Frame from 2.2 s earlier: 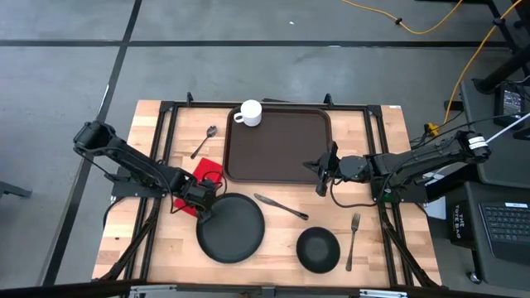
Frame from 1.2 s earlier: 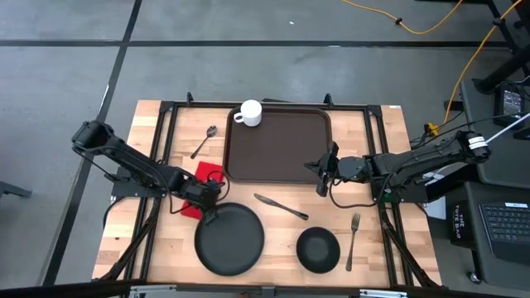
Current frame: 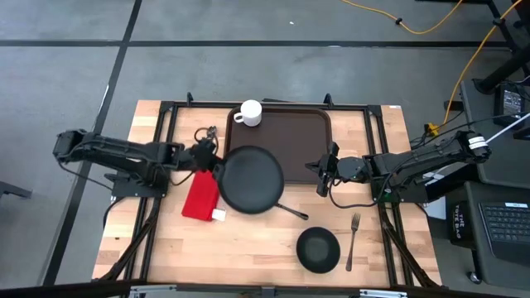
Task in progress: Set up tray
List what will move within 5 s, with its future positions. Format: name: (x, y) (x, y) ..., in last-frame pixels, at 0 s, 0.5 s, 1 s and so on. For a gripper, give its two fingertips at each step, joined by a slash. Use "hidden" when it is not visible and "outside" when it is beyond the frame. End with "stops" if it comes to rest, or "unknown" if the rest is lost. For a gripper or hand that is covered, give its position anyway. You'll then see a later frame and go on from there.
black plate: (250, 180) (249, 156) stops
robot's left gripper: (225, 161)/(226, 161) (224, 142)/(224, 142) (223, 143)/(223, 143) (223, 140)/(223, 140) stops

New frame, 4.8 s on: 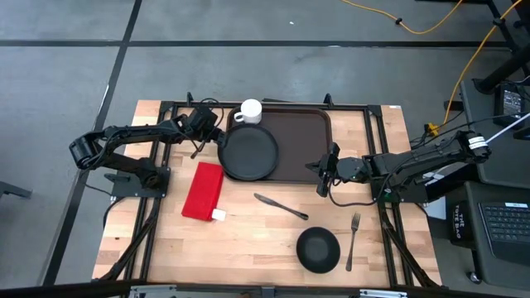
robot's left gripper: (224, 134)/(226, 135) (221, 136)/(222, 137) (210, 141)/(210, 141) (215, 146)/(215, 146) (218, 144)/(218, 144) (221, 143)/(221, 143) (226, 140)/(226, 140) (233, 134)/(233, 134) (246, 151)/(246, 151) (249, 151)/(249, 151) (250, 149)/(250, 149)
robot's right gripper: (306, 166)/(306, 166) (306, 167)/(306, 166) (306, 167)/(306, 166) (306, 167)/(306, 166) (306, 167)/(306, 166) (306, 167)/(306, 166) (306, 167)/(306, 166) (307, 169)/(307, 169) (320, 178)/(320, 178) (331, 197)/(331, 197) (334, 210)/(337, 204)

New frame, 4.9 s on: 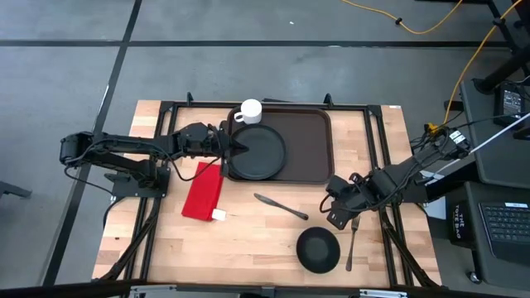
black bowl: (318, 250) (318, 250) (318, 250) (318, 250) (321, 248) (323, 255) (315, 227) (304, 188) (298, 159) (299, 153) (295, 156)
robot's left gripper: (250, 149)/(250, 149) (250, 155)/(250, 155) (251, 166)/(251, 166) (251, 166)/(251, 166) (251, 166)/(251, 166) (251, 166)/(251, 167) (251, 161)/(251, 164) (250, 154)/(250, 161) (267, 155)/(266, 161) (281, 170)/(278, 175) (283, 167)/(280, 171)
robot's right gripper: (334, 207)/(336, 203) (334, 225)/(338, 216) (330, 234)/(333, 225) (330, 237)/(333, 228) (330, 238)/(332, 232) (326, 238)/(326, 237) (323, 209)/(323, 209) (312, 171)/(313, 170) (309, 142)/(309, 142) (309, 139)/(309, 139) (305, 142)/(305, 142)

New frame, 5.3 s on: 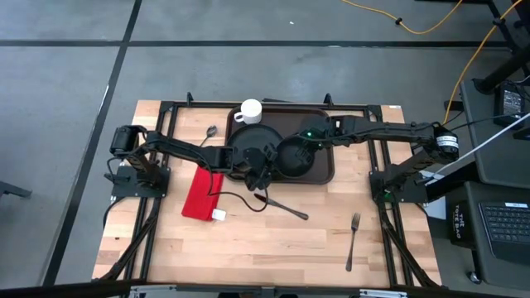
black bowl: (293, 157) (292, 158) (291, 158) (290, 158) (289, 157) (289, 157) (288, 157) (285, 156) (279, 153) (272, 151) (261, 146)
robot's left gripper: (280, 167)/(278, 170) (279, 172)/(278, 173) (276, 169)/(275, 170) (274, 169)/(273, 170) (272, 165)/(271, 167) (272, 165)/(271, 167) (274, 162)/(271, 167) (273, 168)/(272, 170) (266, 169)/(266, 169) (261, 166)/(261, 166) (249, 161)/(249, 161)
robot's right gripper: (304, 143)/(304, 142) (301, 144)/(301, 144) (299, 143)/(300, 143) (299, 145)/(299, 144) (298, 145)/(299, 144) (298, 145)/(299, 144) (298, 145)/(298, 144) (297, 145)/(298, 144) (289, 145)/(292, 139) (291, 137)/(293, 133) (290, 132)/(290, 132)

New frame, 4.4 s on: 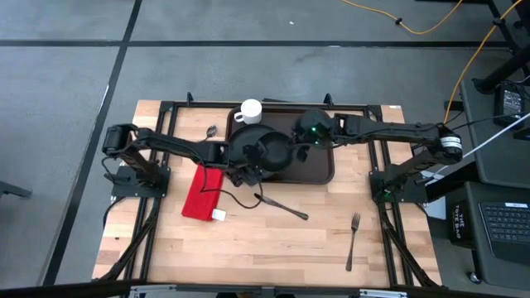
black bowl: (274, 151) (263, 147) (253, 142) stops
robot's left gripper: (264, 166)/(264, 166) (250, 161)/(250, 161) (246, 159)/(246, 159) (246, 159)/(246, 159) (247, 158)/(247, 158) (247, 157)/(247, 158) (251, 156)/(249, 159) (256, 152)/(253, 158) (249, 146)/(248, 153) (237, 151)/(237, 158) (223, 174)/(224, 181)
robot's right gripper: (290, 140)/(292, 135) (293, 130)/(293, 130) (284, 132)/(284, 131) (282, 131)/(282, 130) (282, 132)/(282, 132) (282, 132)/(282, 132) (282, 132)/(282, 132) (282, 132)/(282, 132) (282, 132)/(282, 131) (280, 141)/(281, 140) (276, 162)/(276, 162)

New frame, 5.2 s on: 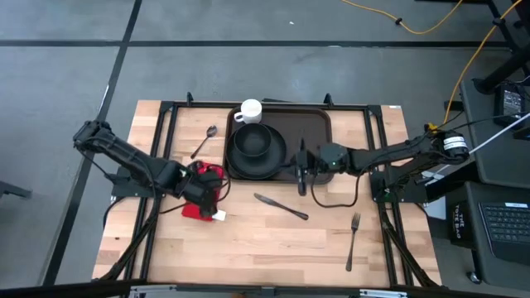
robot's left gripper: (215, 187)/(217, 194) (189, 206)/(193, 211) (182, 208)/(186, 211) (182, 211)/(187, 213) (183, 214)/(188, 216) (186, 215)/(191, 217) (188, 217)/(193, 218) stops

